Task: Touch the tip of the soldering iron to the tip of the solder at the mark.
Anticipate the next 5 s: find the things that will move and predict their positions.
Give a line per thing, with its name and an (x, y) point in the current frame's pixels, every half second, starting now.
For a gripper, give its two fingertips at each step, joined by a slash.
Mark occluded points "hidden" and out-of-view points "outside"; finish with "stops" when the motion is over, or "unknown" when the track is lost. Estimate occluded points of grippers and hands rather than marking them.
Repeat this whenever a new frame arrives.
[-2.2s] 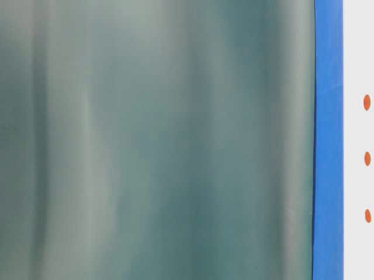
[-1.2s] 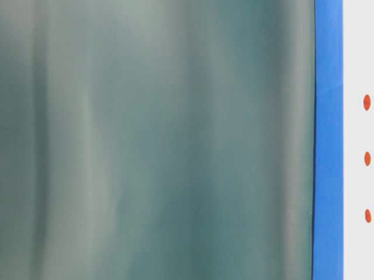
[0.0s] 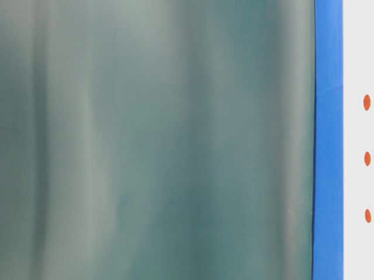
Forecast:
red-handled soldering iron: hidden hidden hidden hidden hidden (300, 54) (299, 51) (300, 51) (305, 52) (307, 60) (326, 93)
yellow solder wire: hidden hidden hidden hidden hidden (304, 230) (303, 229) (335, 246) (362, 246) (369, 247) (369, 247)
left gripper: outside outside outside outside outside (295, 251)/(300, 259) (294, 250)/(298, 259) (325, 269)/(329, 278) (350, 270)/(354, 278) (358, 271)/(362, 279) (358, 271)/(362, 279)
right gripper: outside outside outside outside outside (307, 27)/(312, 19) (306, 24)/(311, 16) (307, 25)/(312, 16) (312, 26)/(316, 18) (315, 41)/(320, 32) (335, 82)/(337, 73)

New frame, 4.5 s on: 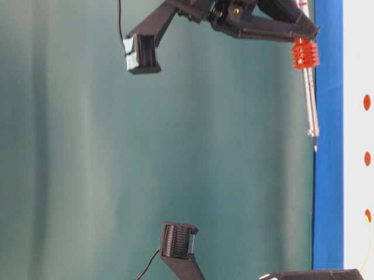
red-handled soldering iron: (306, 58) (325, 90) (334, 107) (338, 113) (340, 115) (340, 115) (340, 115) (340, 115) (340, 115) (336, 109) (320, 85)
yellow solder wire: (369, 247) (369, 247) (370, 248) (370, 248) (370, 248) (370, 248) (367, 249) (355, 253) (342, 257) (332, 260) (329, 263)
right gripper: (314, 38)/(319, 30) (333, 78)/(336, 70) (344, 99)/(346, 89) (349, 107)/(351, 97) (351, 108)/(353, 98) (351, 108)/(353, 98) (351, 108)/(353, 98) (351, 108)/(353, 98) (351, 108)/(353, 98) (346, 102)/(349, 91) (328, 71)/(331, 61)

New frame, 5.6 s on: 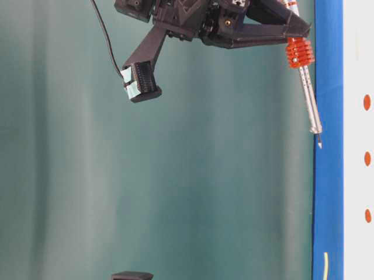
red-handled soldering iron: (301, 57) (304, 56) (310, 55) (319, 53) (334, 58) (343, 63) stops
yellow solder wire: (326, 267) (330, 242) (343, 223) (349, 216) (348, 216) (349, 217) (350, 218) (350, 218) (350, 218) (350, 220) (348, 226)
left gripper: outside (340, 221)/(343, 229) (351, 212)/(354, 221) (356, 206)/(360, 215) (355, 206)/(359, 215) (356, 207)/(360, 216) (357, 208)/(362, 217) (357, 208)/(362, 217) (357, 208)/(362, 217) (357, 209)/(362, 219) (354, 220)/(358, 228)
right gripper: (307, 36)/(310, 26) (310, 34)/(314, 25) (316, 32)/(320, 22) (325, 32)/(329, 21) (341, 38)/(344, 27) (351, 45)/(353, 34) stops

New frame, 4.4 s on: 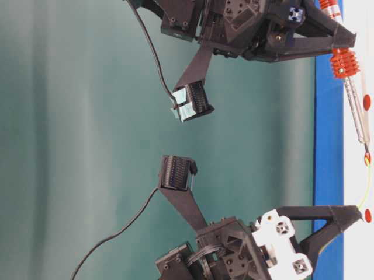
red-handled soldering iron: (344, 63) (344, 63) (335, 62) (325, 62) (321, 49) (318, 33) (319, 32) (328, 32) (339, 34) (349, 35) (349, 36)
yellow solder wire: (350, 218) (349, 226) (340, 230) (330, 234) (323, 232) (317, 229) (320, 197) (323, 190) (327, 190) (331, 190) (331, 191)
left gripper: (357, 208)/(362, 217) (358, 216)/(362, 225) (339, 234)/(344, 243) (321, 252)/(325, 261) (317, 243)/(321, 252) (316, 228)/(320, 236) (340, 168)/(344, 176) (351, 154)/(355, 162) (357, 151)/(362, 160) (364, 149)/(368, 158) (365, 150)/(369, 159)
right gripper: (354, 47)/(356, 35) (354, 47)/(356, 35) (343, 45)/(346, 34) (333, 44)/(335, 33) outside outside outside outside outside (351, 0)/(354, 0) (352, 0)/(355, 0)

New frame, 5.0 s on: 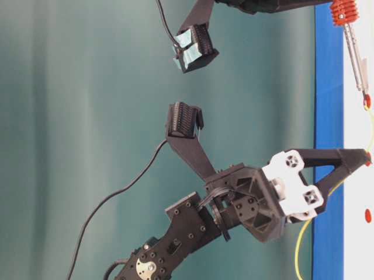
red-handled soldering iron: (349, 36) (349, 36) (349, 36) (349, 36) (349, 36) (349, 36) (334, 36) (310, 35) (286, 35) (259, 40) hidden
yellow solder wire: (331, 191) (331, 191) (331, 191) (331, 191) (331, 191) (330, 192) (319, 200) (303, 212) (287, 225) (291, 229) hidden
left gripper: (365, 150)/(369, 159) (365, 150)/(369, 159) (365, 150)/(369, 159) (365, 150)/(369, 159) (365, 150)/(370, 159) (365, 150)/(369, 159) (345, 170)/(350, 178) (314, 201)/(319, 210) (283, 232)/(289, 241) (283, 263)/(288, 270) outside

